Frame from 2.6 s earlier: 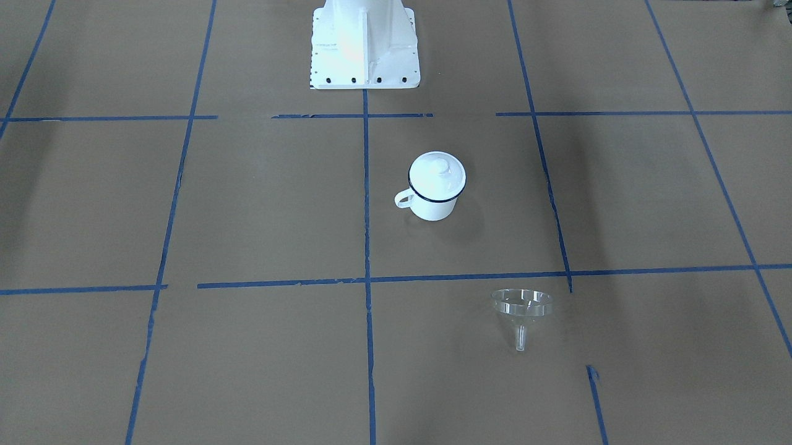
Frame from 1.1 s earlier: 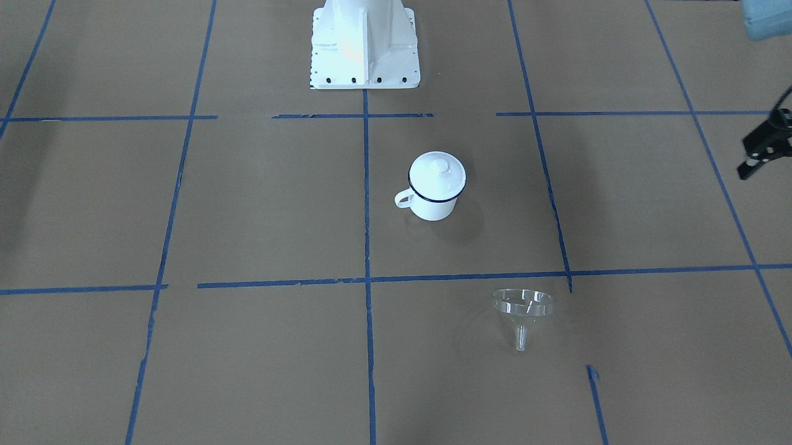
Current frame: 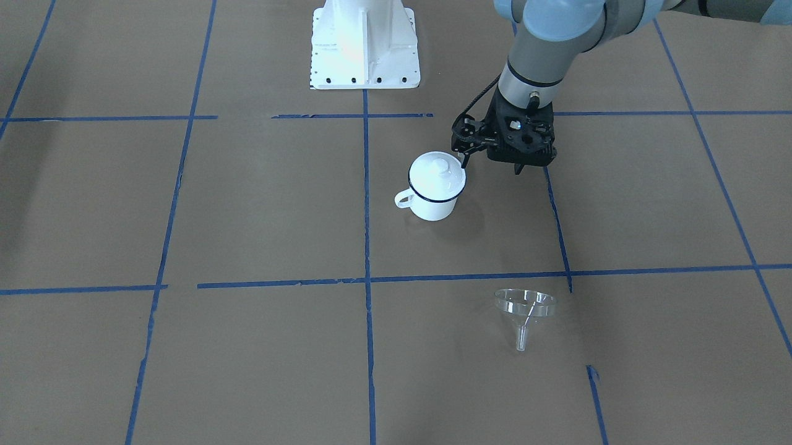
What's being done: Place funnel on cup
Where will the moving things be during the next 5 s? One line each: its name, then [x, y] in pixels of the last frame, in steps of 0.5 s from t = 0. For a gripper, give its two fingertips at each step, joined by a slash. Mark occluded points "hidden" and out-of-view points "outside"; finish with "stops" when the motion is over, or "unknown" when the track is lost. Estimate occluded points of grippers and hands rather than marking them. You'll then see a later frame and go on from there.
white round lid: [437, 174] [437, 174] [437, 174] [437, 174] [437, 174] [442, 171] [452, 165] [479, 175] [511, 190] [528, 204] [528, 213]
robot's left gripper: [513, 172]/[464, 166] [481, 173]/[434, 169] [467, 173]/[428, 170] [457, 172]/[427, 169] [453, 172]/[427, 169] [446, 170]/[429, 168] [457, 155]/[439, 153] [514, 158]/[495, 156] [537, 178]/[520, 175] [541, 199]/[524, 197] [552, 203]/[509, 198]

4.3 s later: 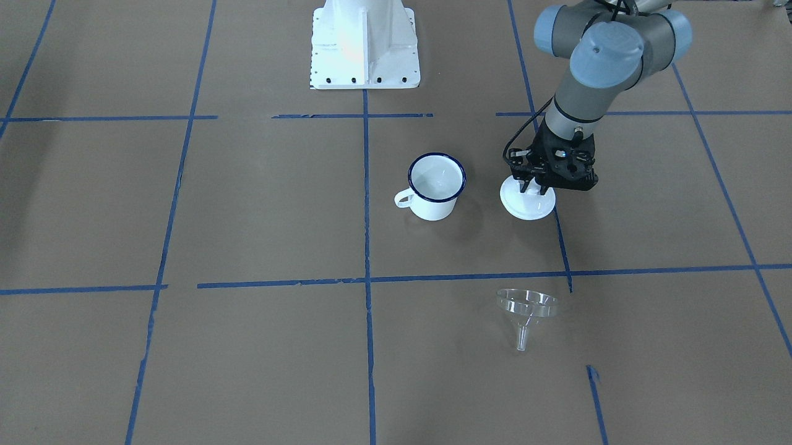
clear funnel: [525, 313] [525, 313] [525, 313] [525, 313] [525, 313] [525, 313] [526, 313] [531, 306] [551, 269] [570, 233] [519, 178]
robot's left gripper: [538, 191]/[522, 189] [547, 202]/[520, 200] [559, 210]/[514, 207] [562, 243]/[522, 252] [551, 289]/[524, 310] [542, 306]/[519, 328] [534, 305]/[511, 326] [523, 315]/[512, 324] [528, 311]/[526, 313] [554, 231]/[552, 232] [512, 151]/[509, 152]

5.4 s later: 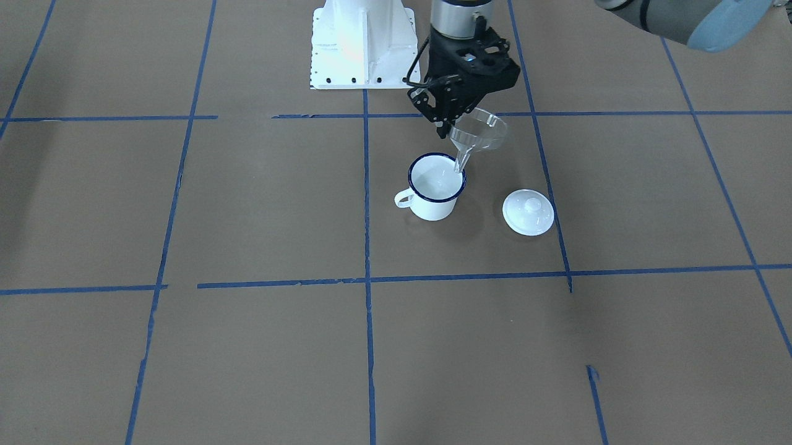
clear funnel: [475, 135] [456, 148] [446, 158] [442, 166] [438, 173] stops
robot's left gripper: [446, 137]/[442, 138] [423, 153]/[419, 154] [426, 155]/[413, 159] [438, 147]/[394, 158] [445, 147]/[397, 153] [530, 179]/[476, 178] [705, 209]/[646, 201] outside/[768, 172] outside outside outside

